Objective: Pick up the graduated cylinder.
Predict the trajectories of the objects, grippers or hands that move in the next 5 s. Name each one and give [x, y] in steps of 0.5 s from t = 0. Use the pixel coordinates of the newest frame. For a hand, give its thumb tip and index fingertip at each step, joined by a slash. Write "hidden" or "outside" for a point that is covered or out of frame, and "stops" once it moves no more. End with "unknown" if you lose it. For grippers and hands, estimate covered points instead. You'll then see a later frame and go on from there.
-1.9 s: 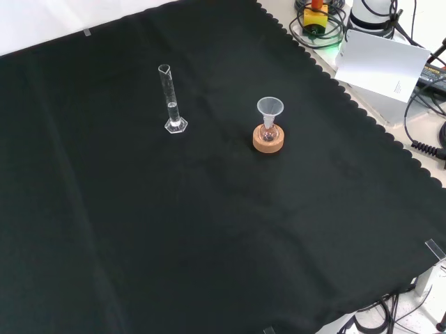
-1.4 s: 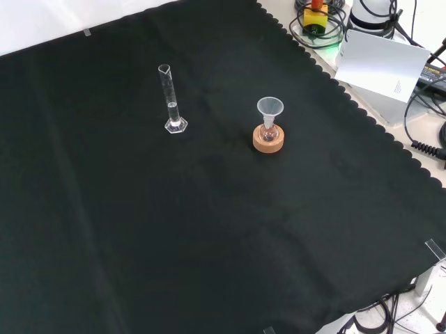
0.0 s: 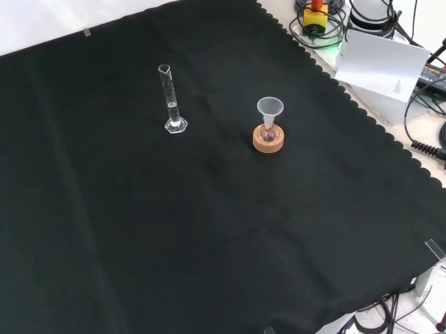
white and black robot hand: outside [171, 17]/[130, 8] [171, 29]/[130, 22] [169, 35]/[129, 29] [167, 33]/[127, 26] [180, 55]/[137, 50] [192, 63]/[147, 56] [194, 73]/[149, 67] [194, 85]/[150, 80] [192, 92]/[148, 87] [190, 96]/[147, 93]

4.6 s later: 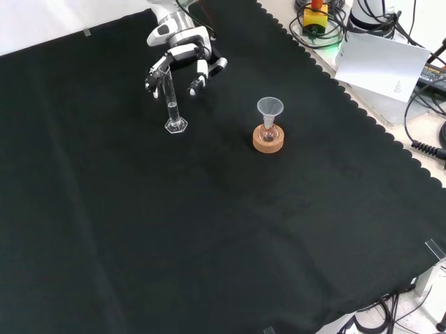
white and black robot hand: [192, 93]/[148, 88] [190, 97]/[146, 94] [187, 99]/[146, 97] [187, 102]/[149, 102] [187, 104]/[149, 104] [186, 104]/[149, 103] [184, 102]/[152, 101] [184, 103]/[153, 103] [182, 104]/[153, 104] [181, 103]/[154, 104] [179, 102]/[155, 103]

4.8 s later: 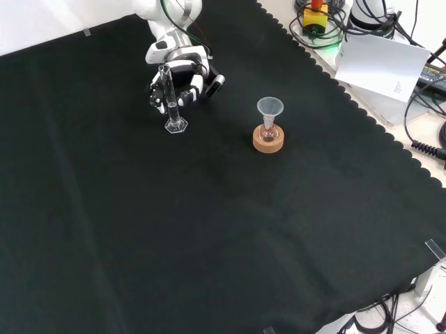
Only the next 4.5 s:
clear glass graduated cylinder: [171, 100] [171, 97] [171, 95] [172, 84] [176, 77] [178, 72] [186, 64] [199, 59] [208, 56] [213, 54]
white and black robot hand: [180, 103]/[155, 104] [179, 101]/[156, 101] [178, 98]/[157, 97] [180, 89]/[160, 87] [183, 83]/[164, 82] [187, 78]/[167, 77] [195, 71]/[174, 68] [207, 65]/[187, 63] [217, 61]/[198, 62] [222, 59]/[202, 61]

